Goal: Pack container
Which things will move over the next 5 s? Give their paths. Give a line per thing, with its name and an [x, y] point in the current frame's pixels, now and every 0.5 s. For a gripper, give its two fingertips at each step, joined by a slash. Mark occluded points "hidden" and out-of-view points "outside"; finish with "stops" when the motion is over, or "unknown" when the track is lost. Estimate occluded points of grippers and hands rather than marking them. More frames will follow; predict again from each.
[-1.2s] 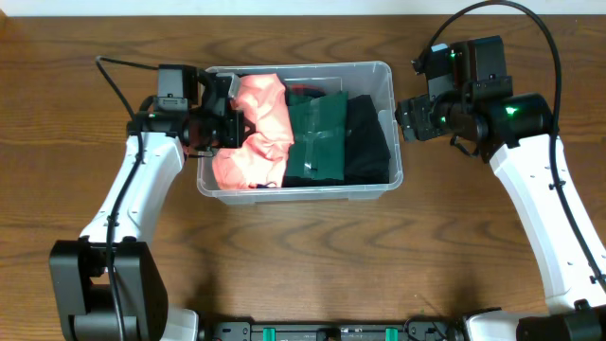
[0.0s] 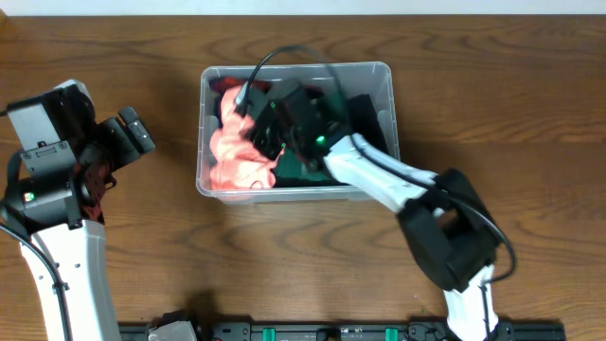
robot's left gripper: [87, 127]/[141, 105] [79, 129]/[134, 106] [99, 127]/[148, 115] [109, 182]/[170, 172] [120, 200]/[179, 189] [120, 201]/[179, 190] [120, 201]/[179, 190] [121, 201]/[179, 190] [131, 198]/[190, 192] [153, 198]/[210, 199] [169, 178]/[222, 184]
robot's right gripper: [244, 134]/[254, 120] [281, 101]/[317, 69] [422, 95]/[476, 88] [449, 189]/[509, 183] [448, 241]/[505, 235] [453, 249]/[511, 243] [434, 192]/[491, 182] [425, 196]/[478, 186] stops

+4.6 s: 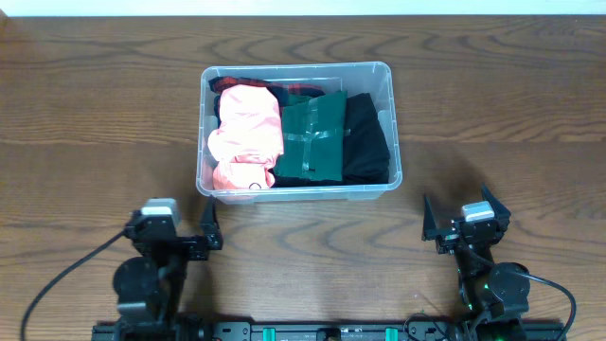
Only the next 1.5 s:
robot's left gripper: [160, 189]/[215, 192] [171, 180]/[223, 186] stops

